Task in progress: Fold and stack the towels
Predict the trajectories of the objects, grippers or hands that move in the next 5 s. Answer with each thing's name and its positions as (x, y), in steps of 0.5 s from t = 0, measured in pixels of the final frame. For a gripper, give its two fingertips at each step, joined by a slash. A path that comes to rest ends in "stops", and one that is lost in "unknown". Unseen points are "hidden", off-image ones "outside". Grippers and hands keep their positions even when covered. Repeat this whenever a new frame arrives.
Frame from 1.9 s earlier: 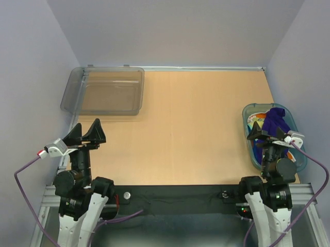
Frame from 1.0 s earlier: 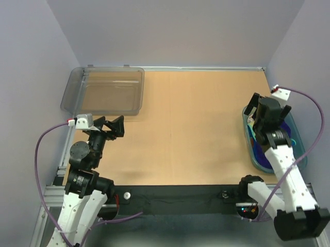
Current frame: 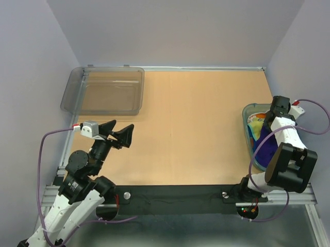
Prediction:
purple towel: (271, 138) (274, 138) (279, 109) (244, 79) (202, 92) (174, 126) (162, 139) (162, 139) (164, 139) (173, 140) (181, 142)
robot's left gripper: (117, 120)/(133, 123) (116, 120)/(133, 124) (121, 119)/(138, 123) (121, 120)/(138, 122) (120, 121)/(137, 122) (133, 123)/(149, 122) (141, 134)/(155, 132) (140, 143)/(153, 138) (140, 143)/(153, 138) (163, 124)/(177, 123) (159, 110)/(175, 109)
robot's right gripper: (273, 129)/(280, 136) (277, 130)/(277, 130) (298, 81)/(298, 81) (270, 33)/(270, 33) (176, 117)/(180, 116) (188, 127)/(198, 125) (188, 124)/(197, 123) (179, 121)/(186, 120) (178, 127)/(184, 125) (199, 151)/(207, 153) (196, 127)/(203, 127)

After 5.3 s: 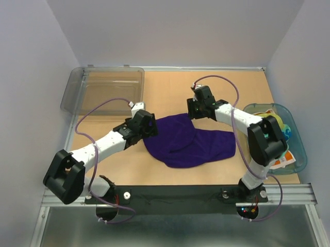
purple towel: (187, 143) (187, 143) (187, 143) (187, 143) (192, 142) (201, 139) (199, 138) (197, 133) (187, 89) (186, 90) (190, 121)
robot's left gripper: (140, 132)/(155, 130) (131, 136)/(146, 131) (133, 138)/(147, 134) (145, 130)/(147, 130) (158, 125)/(163, 125) (156, 129)/(171, 127) (154, 128)/(163, 126) (165, 125)/(165, 125) (150, 63)/(150, 63) (154, 80)/(154, 80) (158, 103)/(158, 103)
robot's right gripper: (189, 116)/(195, 115) (184, 116)/(190, 114) (186, 115)/(186, 115) (189, 117)/(189, 117) (201, 114)/(201, 114) (213, 122)/(213, 122) (210, 118)/(210, 118) (210, 119)/(210, 119) (228, 65)/(228, 65) (259, 53)/(259, 53) (224, 72)/(224, 72)

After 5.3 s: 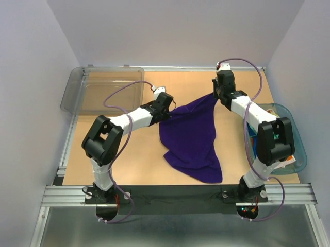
purple towel: (192, 140) (195, 141) (194, 142) (194, 143) (193, 146) (193, 149) (193, 151) (194, 153) (194, 155) stops
robot's left gripper: (165, 116)/(166, 116) (172, 129)/(184, 129) (170, 103)/(181, 102) (175, 115)/(182, 115) (185, 127)/(186, 127) (177, 128)/(177, 128) (168, 117)/(168, 117) (179, 136)/(186, 139) (176, 131)/(187, 135) (184, 140)/(193, 145) (192, 154)/(199, 160)
robot's right gripper: (220, 90)/(220, 90) (219, 98)/(219, 98) (217, 104)/(217, 104) (214, 106)/(214, 106) (216, 108)/(216, 108) (216, 110)/(216, 110) (217, 106)/(217, 106) (217, 112)/(217, 112) stops

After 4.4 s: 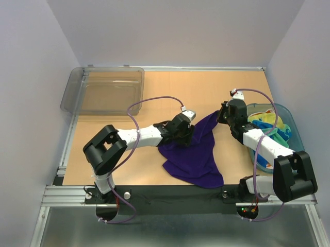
purple towel: (194, 155) (195, 156) (195, 156) (195, 156) (195, 156) (195, 156) (192, 137) (191, 101) (195, 84) (199, 103) (191, 111)
robot's left gripper: (182, 138)/(191, 142) (191, 153)/(199, 158) (191, 146)/(198, 152) (195, 148)/(201, 156) (198, 149)/(203, 158) (197, 151)/(197, 151) (171, 89)/(171, 89) (161, 59)/(161, 59) (149, 57)/(149, 57) (152, 59)/(152, 59) (159, 61)/(159, 61)
robot's right gripper: (217, 113)/(217, 113) (217, 114)/(217, 114) (217, 114)/(217, 114) (217, 114)/(217, 114) (217, 114)/(217, 114) (218, 115)/(218, 115) (226, 91)/(226, 91) (235, 52)/(235, 52) (260, 47)/(260, 47) (258, 46)/(258, 46) (225, 60)/(225, 60)

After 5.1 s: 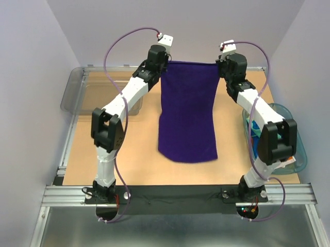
purple towel: (188, 112) (186, 104) (197, 90) (200, 113) (198, 114) (195, 112) (193, 115) (194, 123) (195, 129) stops
robot's left gripper: (160, 61)/(160, 61) (159, 61)/(159, 61) (155, 59)/(155, 59) (151, 66)/(151, 66) (160, 63)/(160, 63) (161, 64)/(161, 64) (162, 71)/(162, 71) (163, 92)/(163, 92) (165, 115)/(165, 115) (169, 127)/(169, 127) (171, 135)/(171, 135)
robot's right gripper: (223, 63)/(223, 63) (219, 61)/(219, 61) (250, 53)/(250, 53) (262, 66)/(262, 66) (232, 50)/(232, 50) (220, 64)/(220, 64) (220, 74)/(220, 74) (221, 85)/(221, 85) (224, 107)/(224, 107) (226, 116)/(226, 116) (228, 118)/(228, 118)

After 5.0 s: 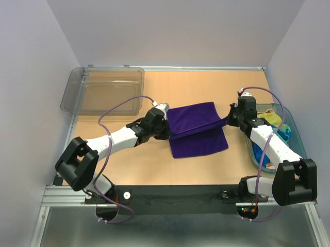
purple towel: (196, 130) (197, 131) (194, 128) (190, 127) (189, 130) (189, 131) stops
robot's left gripper: (171, 135)/(171, 135) (172, 144)/(172, 144) (164, 133)/(164, 133) (162, 129)/(162, 129) (162, 140)/(162, 140) (156, 143)/(169, 143) (136, 121)/(151, 120) (129, 121)/(144, 122) stops
robot's right gripper: (228, 118)/(228, 118) (227, 132)/(227, 132) (222, 133)/(222, 133) (221, 126)/(221, 126) (220, 132)/(220, 132) (218, 127)/(225, 130) (189, 134)/(194, 130) (187, 136)/(190, 132) (188, 137)/(188, 137) (189, 143)/(189, 143) (189, 159)/(190, 158)

